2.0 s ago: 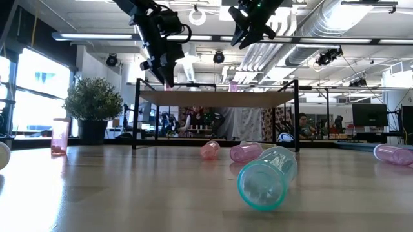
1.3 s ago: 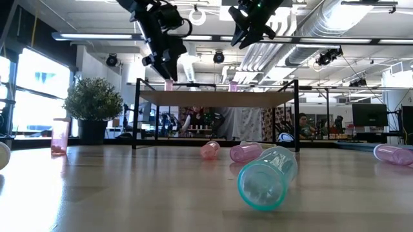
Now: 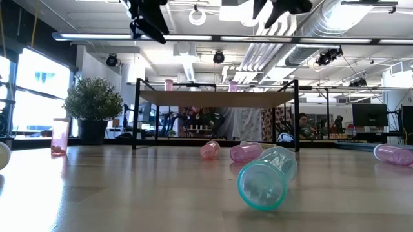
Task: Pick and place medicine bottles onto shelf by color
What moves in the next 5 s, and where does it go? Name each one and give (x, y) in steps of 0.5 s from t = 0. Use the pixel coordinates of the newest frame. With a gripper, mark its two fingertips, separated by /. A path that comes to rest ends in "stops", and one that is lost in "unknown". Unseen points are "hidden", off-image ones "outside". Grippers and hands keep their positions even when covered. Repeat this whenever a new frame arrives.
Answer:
robot's left gripper: (165, 41)/(168, 34) (152, 35)/(152, 24) (150, 29)/(148, 18) (151, 31)/(150, 21) (151, 32)/(150, 21) (154, 32)/(155, 21) (156, 30)/(158, 19) stops
robot's right gripper: (256, 20)/(267, 29) (282, 17)/(299, 26) (344, 61)/(365, 63) (382, 89)/(404, 88) outside outside outside outside outside outside outside

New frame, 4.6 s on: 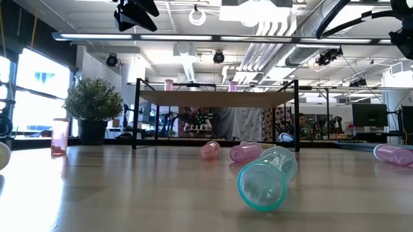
yellow medicine bottle: hidden hidden hidden hidden (246, 45) (251, 54) (255, 63) (260, 74) (263, 83) (264, 88) (265, 90)
robot's left gripper: (157, 30)/(158, 19) (157, 30)/(158, 19) (159, 39)/(161, 31) (159, 46)/(161, 41) (156, 51)/(160, 46) stops
robot's right gripper: outside outside (383, 52)/(397, 61) (251, 27)/(260, 35) (250, 37)/(255, 40) (265, 56)/(269, 57) (263, 71)/(266, 71) (264, 69)/(266, 70) (263, 76)/(265, 76) (266, 84)/(268, 84) (265, 84)/(267, 84)

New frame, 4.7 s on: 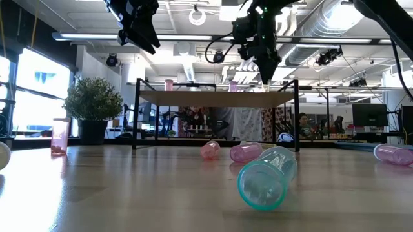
robot's left gripper: (155, 52)/(159, 47) (155, 52)/(159, 47) (155, 52)/(159, 47) (155, 52)/(159, 47) (155, 52)/(159, 47) (155, 52)/(159, 47) (155, 52)/(159, 47) (154, 52)/(158, 47) (139, 55)/(140, 48) (107, 43)/(103, 31) (60, 24)/(48, 3)
robot's right gripper: (265, 84)/(268, 84) (265, 85)/(267, 86) (265, 85)/(267, 86) (262, 86)/(265, 87) (263, 87)/(266, 87) (264, 87)/(267, 87) (261, 82)/(264, 82) (257, 66)/(261, 67) (248, 40)/(254, 45) (240, 25)/(246, 31) (254, 39)/(261, 44)

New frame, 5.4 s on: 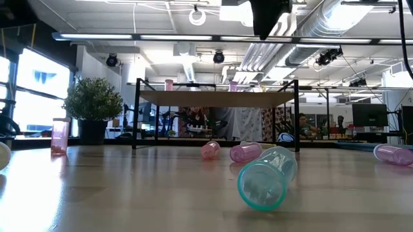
light blue medicine bottle: hidden hidden hidden hidden hidden hidden (183, 62) (190, 61) (187, 44) (191, 44) (193, 59)
robot's left gripper: outside outside outside outside outside (8, 64)/outside (172, 54)/(172, 48) (190, 54)/(191, 52) (184, 34)/(186, 33) (188, 36)/(190, 35) (195, 59)/(197, 57)
robot's right gripper: (259, 36)/(264, 40) (268, 11)/(273, 16) (270, 6)/(275, 12) (270, 6)/(275, 12) (271, 6)/(275, 12) (271, 5)/(275, 11) (269, 2)/(274, 7) (268, 11)/(275, 15) (269, 17)/(276, 21) stops

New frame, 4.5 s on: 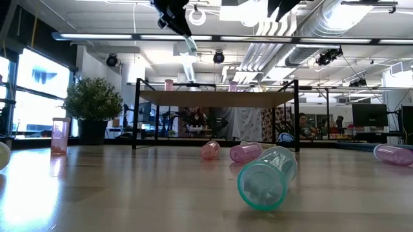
light blue medicine bottle: (191, 44) (193, 59) (195, 75) (196, 87) stops
robot's left gripper: (188, 36)/(190, 35) (195, 59)/(197, 57) (198, 75)/(200, 74) (196, 81)/(198, 80) stops

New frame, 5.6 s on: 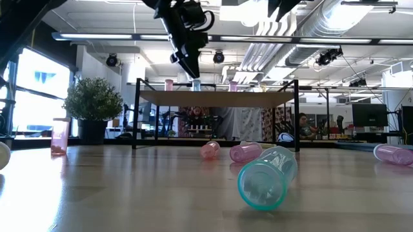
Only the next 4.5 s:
robot's left gripper: (195, 76)/(197, 76) (182, 61)/(184, 59) (170, 29)/(171, 23) (128, 30)/(134, 22) (77, 26)/(87, 18) (27, 38)/(48, 32) (6, 88)/(37, 84) outside/(2, 138) outside outside
robot's right gripper: (270, 19)/(277, 22) (271, 19)/(278, 23) (287, 32)/(293, 35) (303, 35)/(310, 39) stops

